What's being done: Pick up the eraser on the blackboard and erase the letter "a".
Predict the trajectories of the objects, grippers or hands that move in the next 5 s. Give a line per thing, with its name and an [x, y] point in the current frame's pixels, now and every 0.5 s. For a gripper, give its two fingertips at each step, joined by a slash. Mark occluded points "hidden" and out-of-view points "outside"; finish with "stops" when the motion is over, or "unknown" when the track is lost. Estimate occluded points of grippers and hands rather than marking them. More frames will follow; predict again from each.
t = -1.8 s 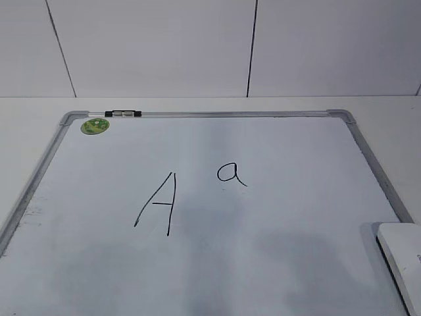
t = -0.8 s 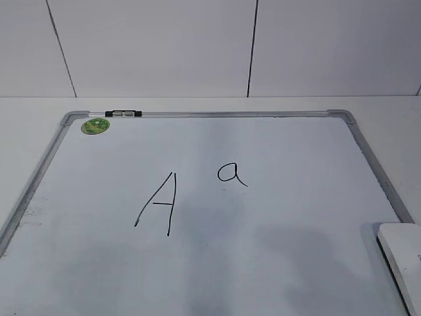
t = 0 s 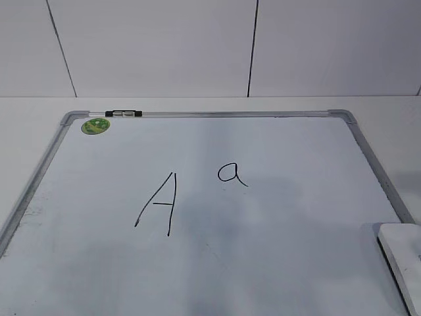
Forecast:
robot's right gripper: outside outside outside outside outside [412, 296]/outside [407, 282]/outside [403, 281]/outside [398, 288]/outside [399, 287]/outside [401, 287]/outside

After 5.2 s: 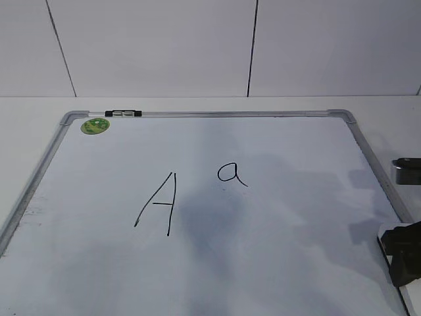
white whiteboard eraser: [418, 272] [418, 272] [419, 261] [384, 230] [348, 215] [324, 221] [319, 221] [313, 219] [307, 216] [301, 213] [303, 215]
robot's left gripper: outside outside outside outside outside outside outside outside outside outside outside/[14, 169]
robot's right gripper: [401, 287]/outside [402, 287]/outside [403, 274]/outside [367, 237]/[413, 233] [325, 219]/[366, 209] [293, 230]/[330, 210] [294, 231]/[331, 211] [291, 229]/[328, 210] [290, 228]/[327, 209] [280, 225]/[317, 207] [281, 227]/[318, 209]

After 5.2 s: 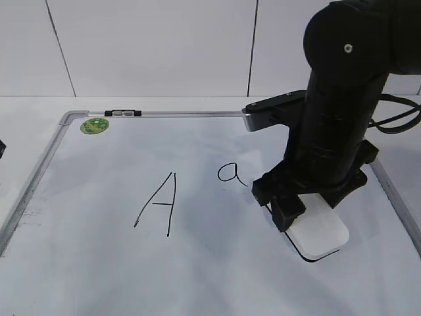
white whiteboard eraser: [303, 216] [302, 215] [302, 215] [301, 215] [294, 210] [279, 201] [263, 191] [249, 180] [245, 177] [245, 179] [239, 182]
robot's left gripper: [11, 181]/[27, 179] [32, 170]/[47, 168] [40, 191]/[55, 189] [46, 193]/[60, 191] [53, 192]/[55, 191] stops
robot's right gripper: [281, 227]/[318, 209] [280, 226]/[317, 209] [280, 226]/[317, 208] [279, 225]/[317, 208] [279, 225]/[317, 208] [279, 210]/[315, 192] [243, 184]/[276, 169] [229, 187]/[259, 172] [228, 184]/[258, 171] [229, 185]/[258, 174] [226, 186]/[255, 175]

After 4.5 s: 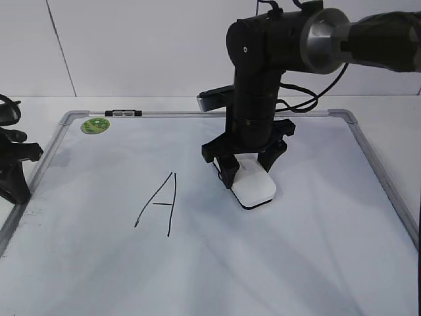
white whiteboard eraser: [245, 179] [240, 181] [234, 184] [228, 186] [249, 175] [254, 174] [234, 184] [217, 193] [224, 189] [247, 171] [279, 138]
robot's right gripper: [229, 185]/[258, 173] [226, 186]/[255, 175] [214, 191]/[244, 180] [211, 193]/[241, 181] [237, 179]/[267, 171] [239, 178]/[269, 170] [218, 189]/[248, 177] [196, 201]/[227, 188] [204, 196]/[234, 184] [232, 181]/[262, 172] [253, 128]/[286, 118]

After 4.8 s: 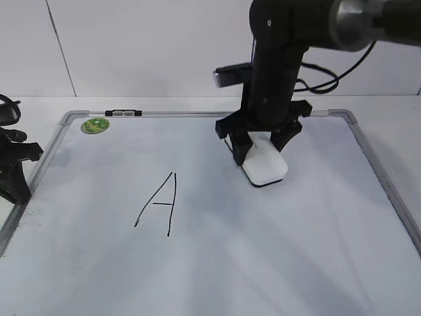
white whiteboard eraser: [257, 157] [314, 110] [371, 62] [404, 67] [420, 107] [396, 148] [382, 176] [382, 184] [380, 188] [378, 187] [376, 185]
robot's right gripper: [239, 164]/[270, 154] [282, 80]/[320, 69] [336, 42]/[383, 30] [409, 67]/outside [410, 108]/outside [376, 155]/[419, 149] [363, 184]/[402, 180] [364, 191]/[403, 190] [362, 196]/[400, 195] [361, 194]/[399, 192] [357, 190]/[395, 189]

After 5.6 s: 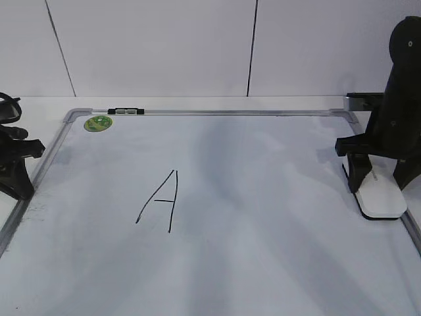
robot's left gripper: [59, 187]/[61, 187] [59, 187]/[62, 186] [59, 186]/[63, 186] [51, 176]/[73, 171] [27, 100]/[52, 95] [5, 43]/[31, 32] outside outside outside outside outside
robot's right gripper: [355, 192]/[392, 191] [350, 196]/[394, 195] [346, 157]/[391, 157] [349, 141]/[393, 140] [372, 85]/outside outside outside outside outside outside outside

